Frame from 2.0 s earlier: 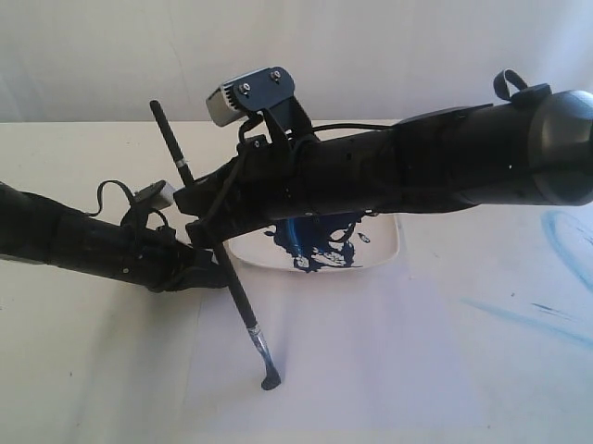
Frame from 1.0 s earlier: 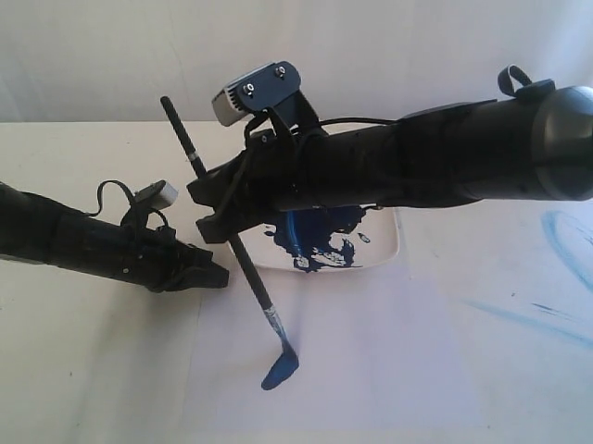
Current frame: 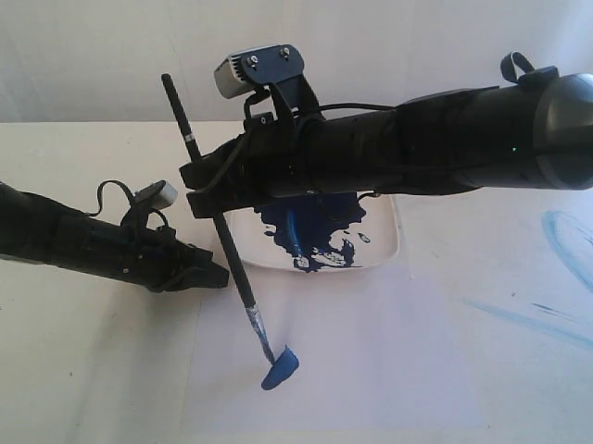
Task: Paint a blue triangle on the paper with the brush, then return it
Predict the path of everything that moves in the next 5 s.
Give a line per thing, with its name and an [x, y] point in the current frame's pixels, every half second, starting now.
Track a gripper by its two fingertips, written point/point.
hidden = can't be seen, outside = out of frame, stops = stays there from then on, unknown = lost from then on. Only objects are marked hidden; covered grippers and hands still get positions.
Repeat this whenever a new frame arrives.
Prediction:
black-handled paintbrush: [220, 220] [231, 216] [250, 214] [261, 220] [272, 216] [288, 208] [308, 197] [326, 187] [330, 187] [327, 193] [324, 199]
robot's right gripper: [175, 181]/[184, 176] [194, 171]/[203, 168] [217, 167]/[227, 165] [227, 169]/[237, 167] [237, 170]/[246, 168] [255, 164]/[263, 162] [277, 150]/[286, 148] [304, 142]/[312, 140] [304, 142]/[313, 140] [301, 145]/[309, 143] [297, 151]/[305, 150]

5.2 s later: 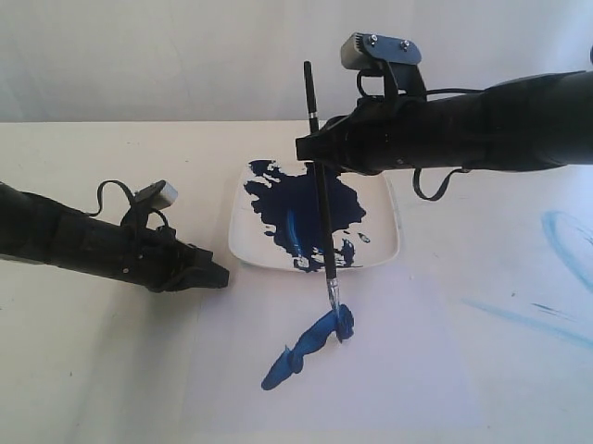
black-handled paintbrush: [323, 202] [354, 184] [369, 161] [343, 140] [345, 170] [338, 183] [334, 197] [333, 218] [331, 239] [328, 255] [321, 256]
robot's right gripper: [296, 152]/[304, 151] [310, 113]/[319, 111] [342, 108]/[353, 107] [322, 76]/[333, 76] [320, 120]/[330, 118] [311, 130]/[322, 129] [310, 145]/[320, 144] [308, 160]/[318, 159] [304, 179]/[314, 178] [301, 194]/[312, 193] [297, 188]/[307, 188]

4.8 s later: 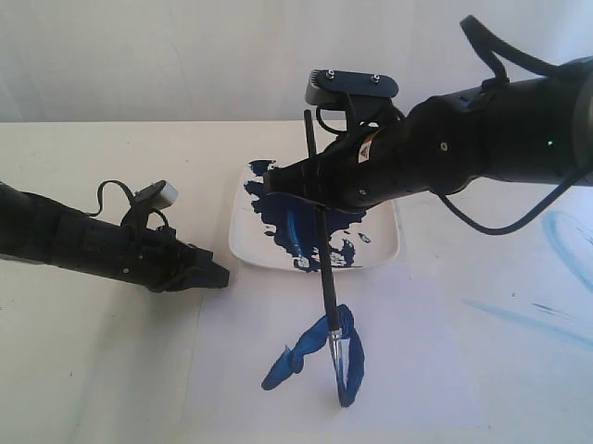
black-handled paintbrush: [325, 258] [316, 252] [302, 242] [288, 236] [288, 246] [294, 254] [302, 258] [310, 262] [319, 268] [329, 271] [342, 270]
robot's right gripper: [300, 194]/[310, 193] [291, 183]/[302, 183] [277, 188]/[287, 188] [264, 170]/[274, 170] [266, 186]/[276, 185] [272, 192]/[282, 191] [279, 194]/[289, 193] [287, 200]/[297, 200] [296, 204]/[306, 203] [302, 207]/[313, 206] [316, 206]/[326, 206]

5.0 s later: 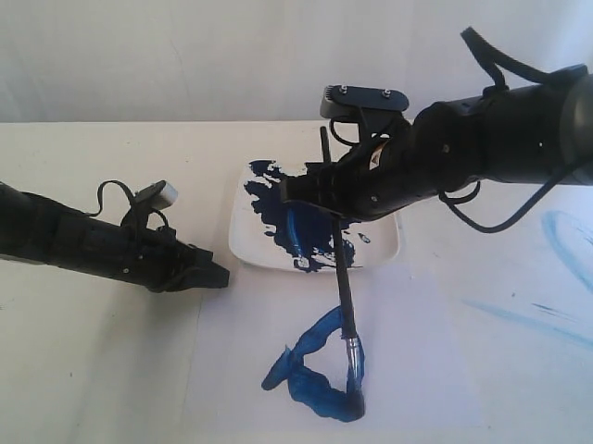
black-handled paintbrush: [342, 270] [339, 254] [343, 208] [365, 141] [399, 74] [395, 112] [393, 153] [391, 166] [389, 172] [384, 180] [377, 189]
robot's right gripper: [316, 206]/[326, 206] [315, 190]/[325, 190] [321, 173]/[331, 172] [335, 58]/[346, 60] outside/[442, 3] [423, 78]/[427, 86] [424, 128]/[427, 136] [422, 137]/[426, 144] [416, 136]/[425, 153] [402, 128]/[417, 164] [395, 148]/[415, 181]

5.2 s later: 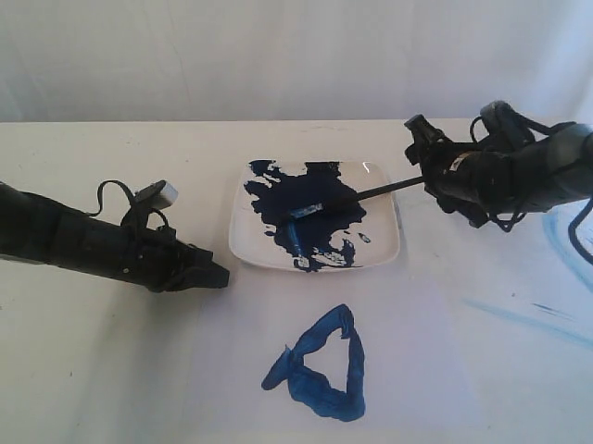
robot's right gripper: [406, 152]/[429, 185] [417, 167]/[447, 183] [513, 121]/[514, 121] outside outside outside outside outside outside outside outside

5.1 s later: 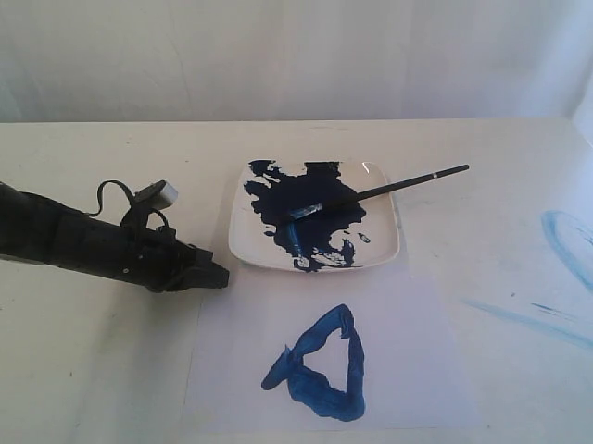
robot's left gripper: [226, 280]/[229, 280] [226, 280]/[229, 280] [226, 280]/[229, 280] [226, 280]/[229, 280] [226, 280]/[229, 280] [226, 280]/[229, 280] [226, 280]/[229, 280] [226, 280]/[229, 280] [226, 280]/[229, 280] [226, 280]/[229, 280] [206, 219]/[208, 219]

